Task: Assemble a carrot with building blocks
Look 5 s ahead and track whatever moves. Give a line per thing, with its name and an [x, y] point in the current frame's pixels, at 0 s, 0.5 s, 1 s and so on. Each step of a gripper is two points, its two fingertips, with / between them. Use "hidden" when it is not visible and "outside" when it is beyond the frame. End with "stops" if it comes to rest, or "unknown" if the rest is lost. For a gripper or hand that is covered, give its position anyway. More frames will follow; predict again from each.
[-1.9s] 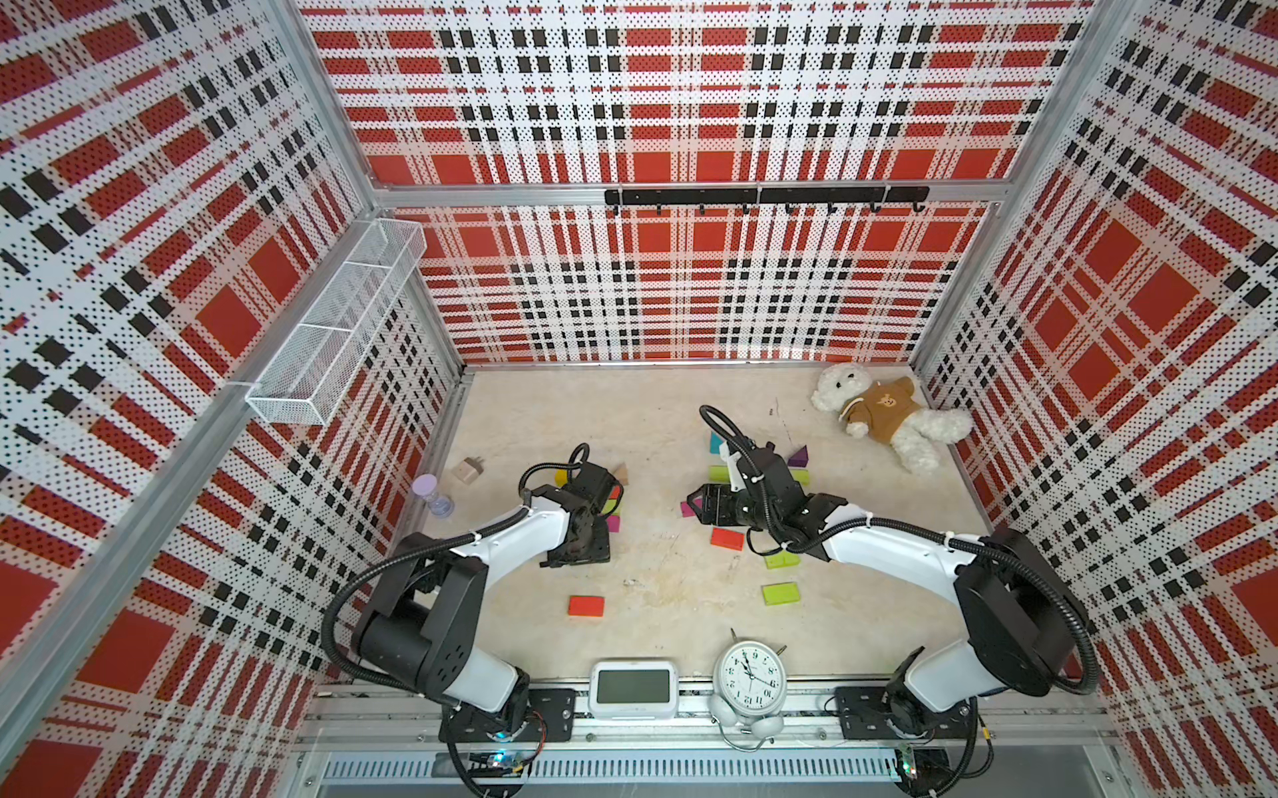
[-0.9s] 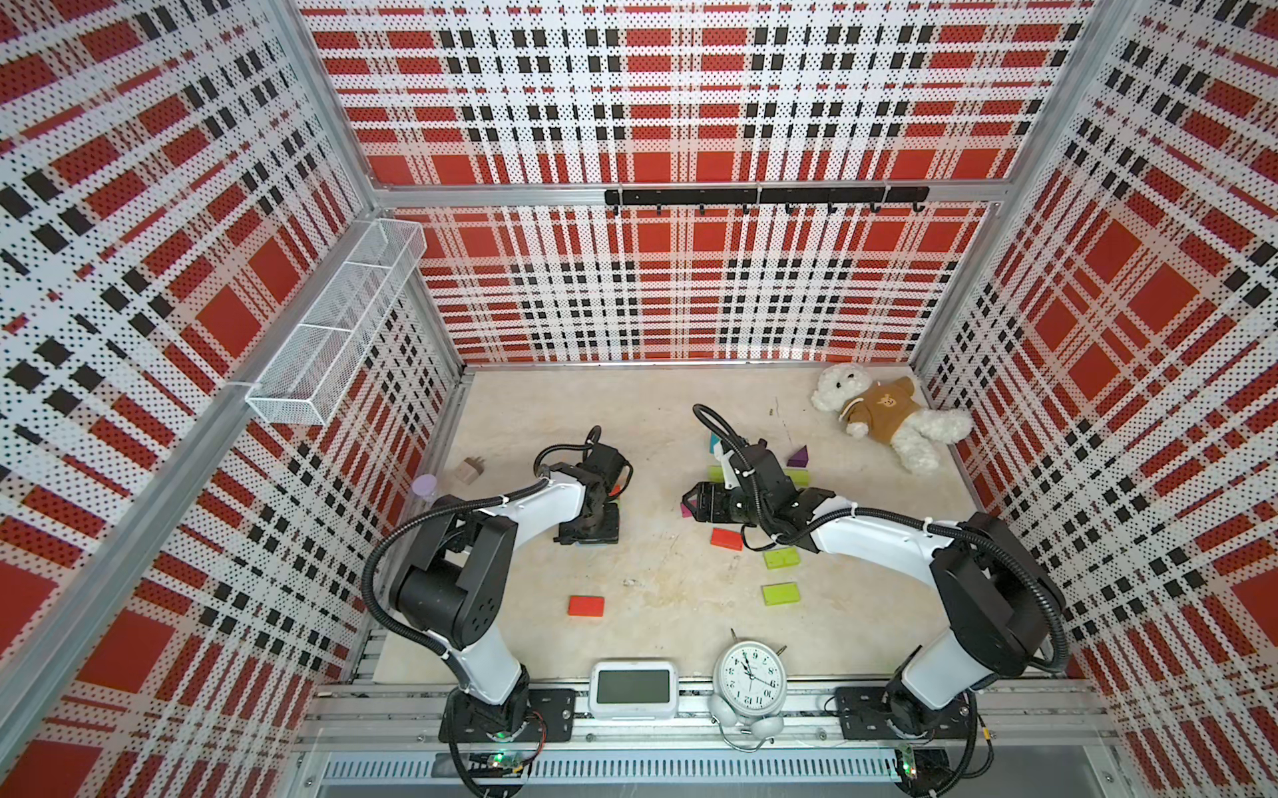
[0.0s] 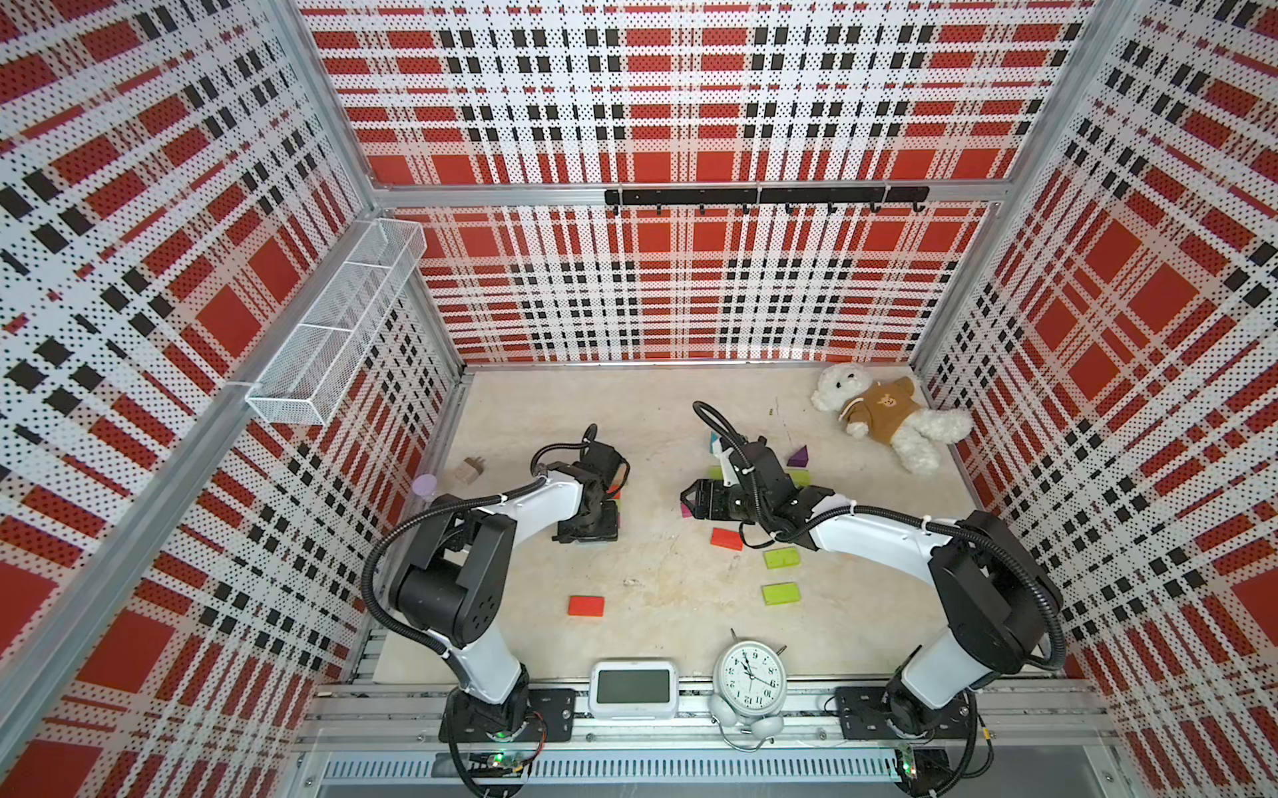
robot's left gripper: [576, 535]/[606, 533] [569, 536]/[605, 534] [570, 547]/[594, 544] [571, 569]/[588, 567] [571, 557]/[589, 554] [571, 552]/[589, 549] [569, 551]/[587, 548] [568, 548]/[587, 545] [562, 560]/[602, 555] [564, 601]/[608, 600] [560, 605]/[603, 602]

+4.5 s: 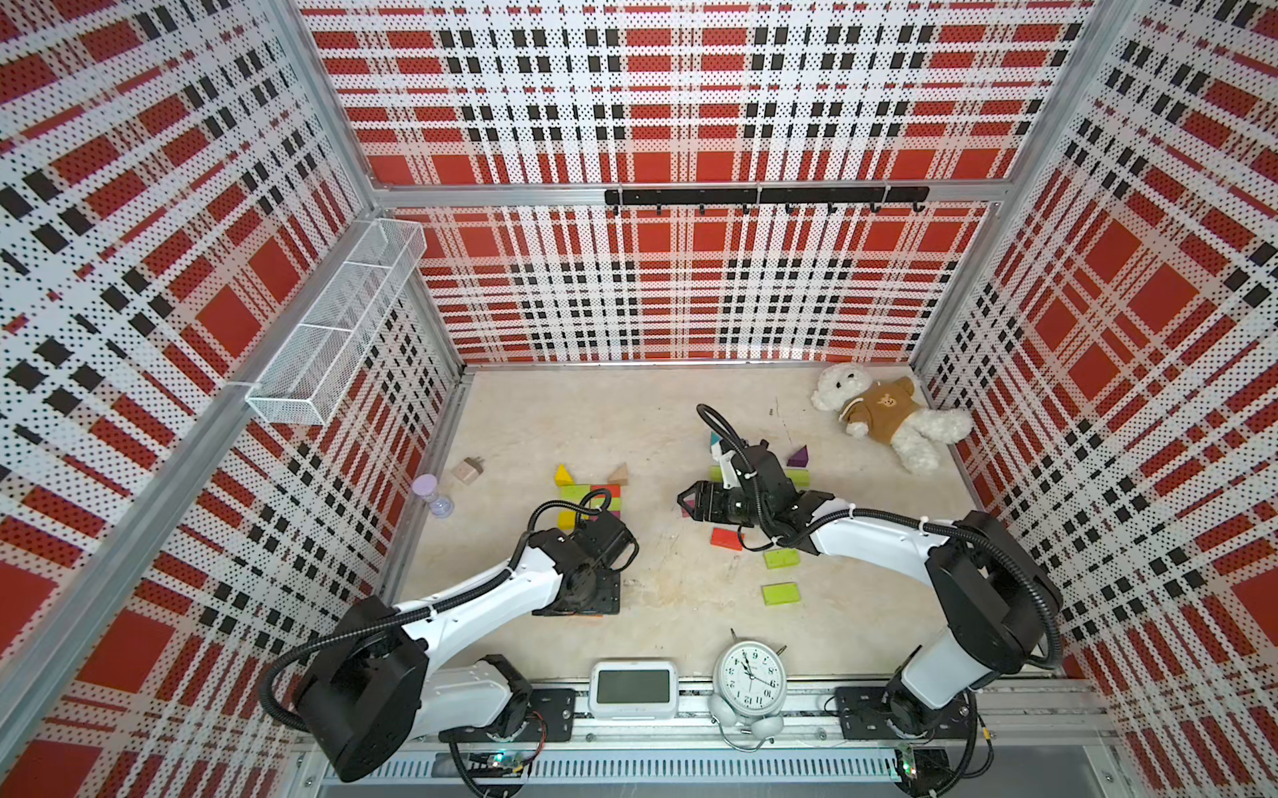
red rectangular block: [585, 604] hidden hidden hidden hidden hidden [587, 561] [589, 553] hidden hidden hidden
robot's left gripper: [563, 601]/[608, 600] [560, 605]/[603, 603] [565, 609]/[603, 608] [570, 605]/[605, 604] [575, 586]/[607, 583] [577, 569]/[609, 567] [573, 560]/[605, 558] [574, 554]/[606, 553] stops

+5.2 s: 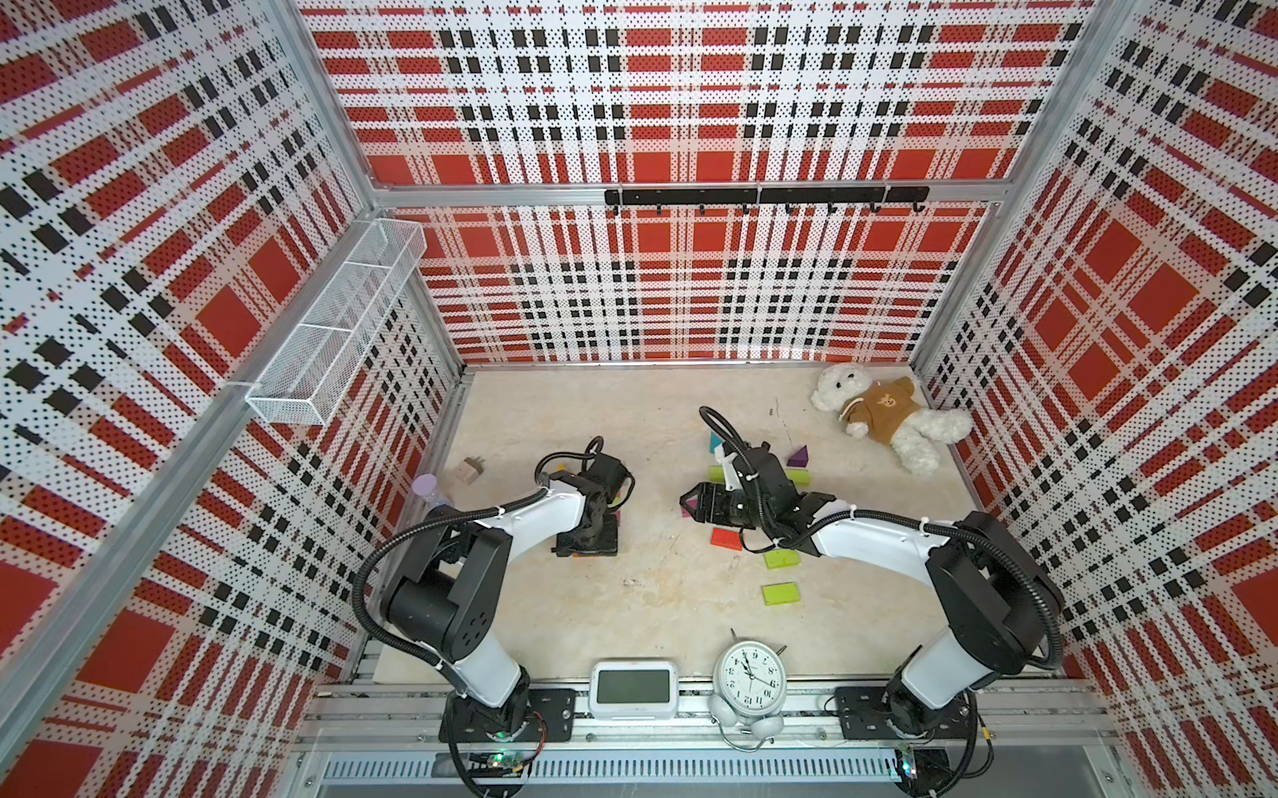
robot's left gripper: [573, 549]/[604, 548] [573, 548]/[604, 547] [568, 545]/[608, 544] [566, 544]/[609, 542] [568, 520]/[615, 516] [622, 451]/[671, 451] [595, 442]/[640, 432] [550, 453]/[590, 433] [546, 462]/[585, 441] stops
robot's right gripper: [681, 501]/[706, 505] [681, 501]/[706, 505] [681, 501]/[706, 505] [681, 501]/[706, 505] [686, 496]/[712, 500] [741, 469]/[772, 473] [725, 464]/[758, 464] [704, 455]/[740, 452] [706, 465]/[740, 461] stops

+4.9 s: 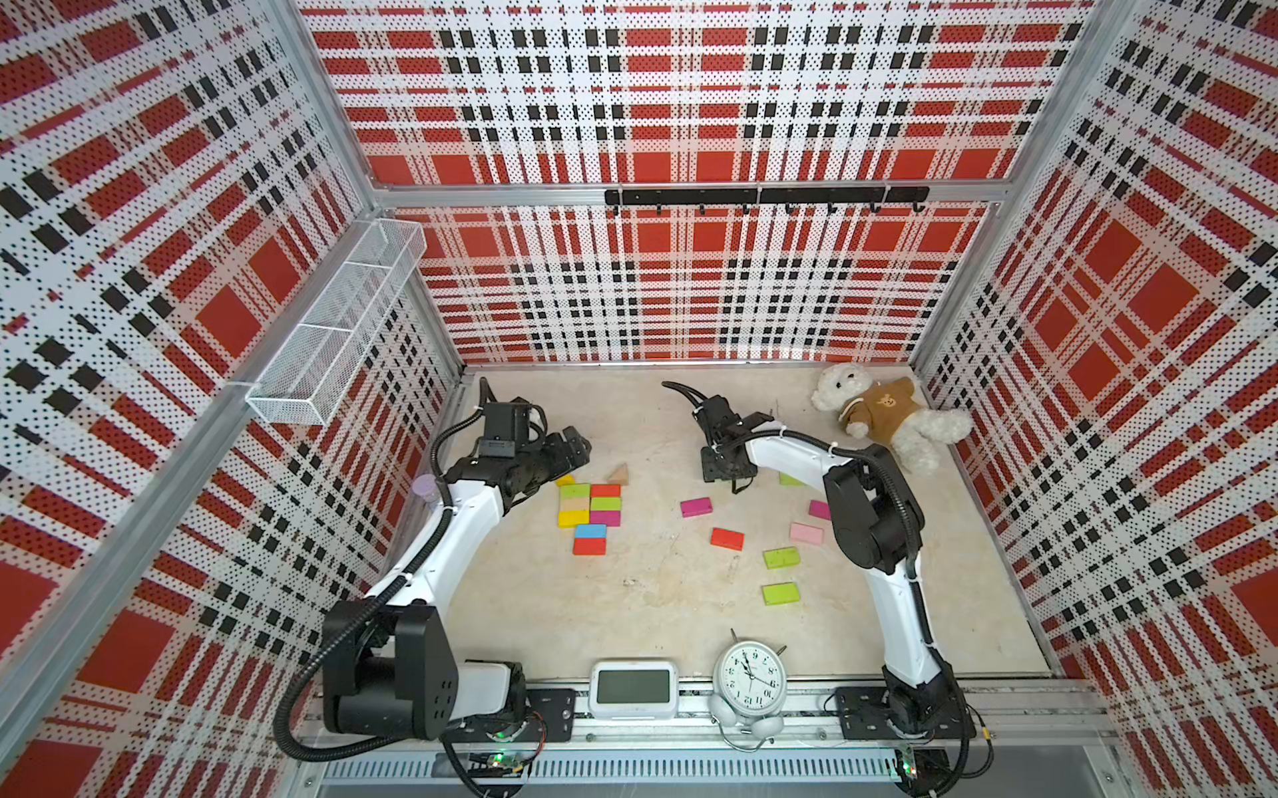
robot's left gripper: [550, 467]/[588, 446] [567, 473]/[606, 455] [573, 472]/[613, 455] [577, 470]/[618, 454] [614, 473]/[657, 465] [618, 479]/[662, 473] [620, 480]/[664, 473] [620, 480]/[664, 474] [623, 484]/[668, 478] [631, 487]/[676, 483] [657, 486]/[696, 485]
robot's right gripper: [712, 472]/[737, 470] [732, 480]/[758, 479] [734, 486]/[764, 485] [735, 468]/[771, 468] [781, 460]/[817, 463] [776, 468]/[809, 469] [779, 468]/[811, 470] [779, 473]/[805, 474] [768, 484]/[794, 486] [765, 485]/[793, 487] [771, 471]/[802, 474]

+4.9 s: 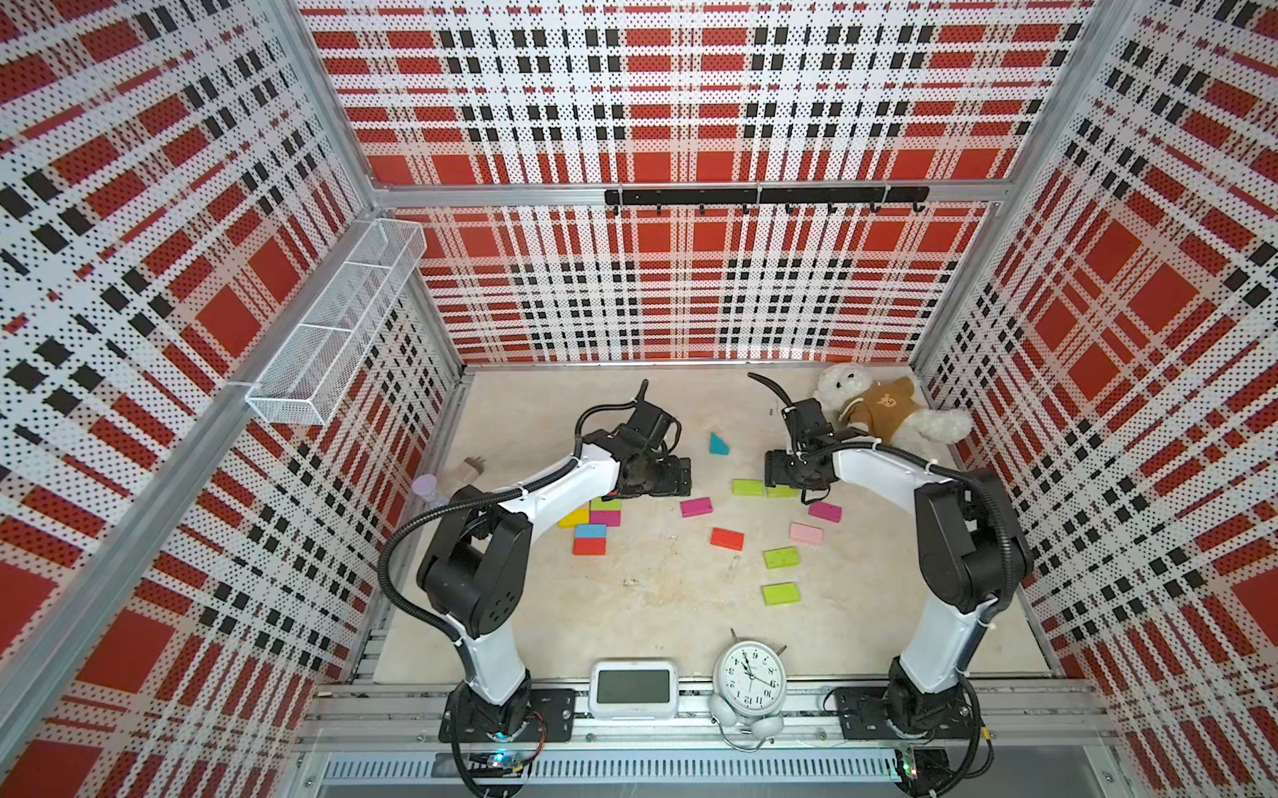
robot's left gripper: [649, 487]/[691, 485] [687, 483]/[719, 483] [707, 483]/[728, 483] [714, 488]/[733, 488] [715, 490]/[733, 490] [684, 449]/[716, 442] [703, 431]/[734, 428] [702, 435]/[728, 435] [708, 439]/[731, 441] [713, 443]/[732, 445] [713, 452]/[731, 453]
robot's right gripper: [767, 476]/[800, 479] [801, 476]/[825, 480] [799, 486]/[818, 488] [792, 489]/[810, 491] [791, 487]/[809, 488] [790, 479]/[814, 481] [793, 468]/[820, 475] [800, 475]/[826, 483] stops

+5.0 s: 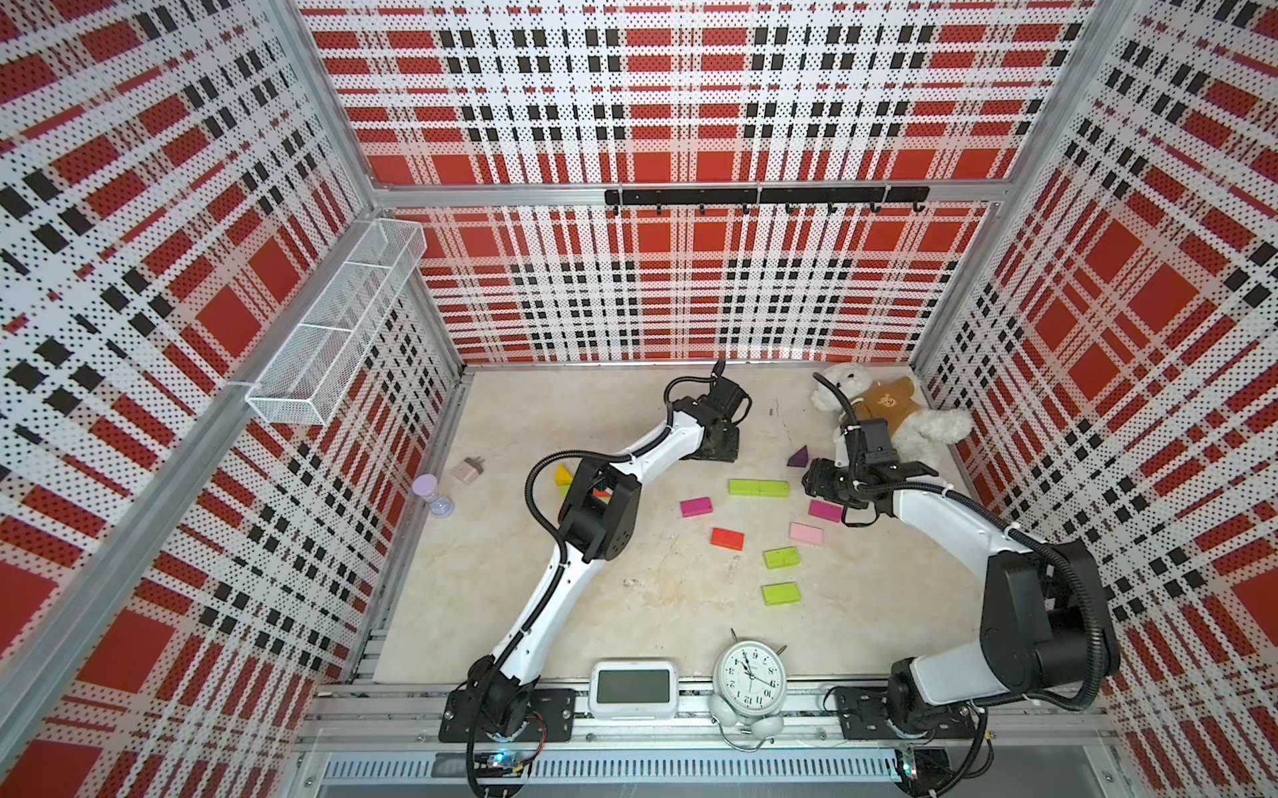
teal triangular block: hidden [719, 447] [719, 447] [720, 448] [731, 457] [735, 457] [736, 458] [733, 462] stops
robot's left gripper: [713, 452]/[731, 453] [710, 433]/[734, 433] [704, 414]/[718, 411] [709, 433]/[723, 431] [714, 453]/[727, 451] [706, 455]/[719, 453] [707, 454]/[720, 451] [710, 460]/[723, 458] [709, 466]/[723, 464] stops
robot's right gripper: [803, 480]/[829, 488] [792, 470]/[815, 478] [758, 450]/[773, 457] [751, 437]/[766, 444] [755, 448]/[770, 456] [750, 436]/[762, 441] [734, 444]/[743, 447] [731, 449]/[741, 453] [729, 454]/[739, 457] stops

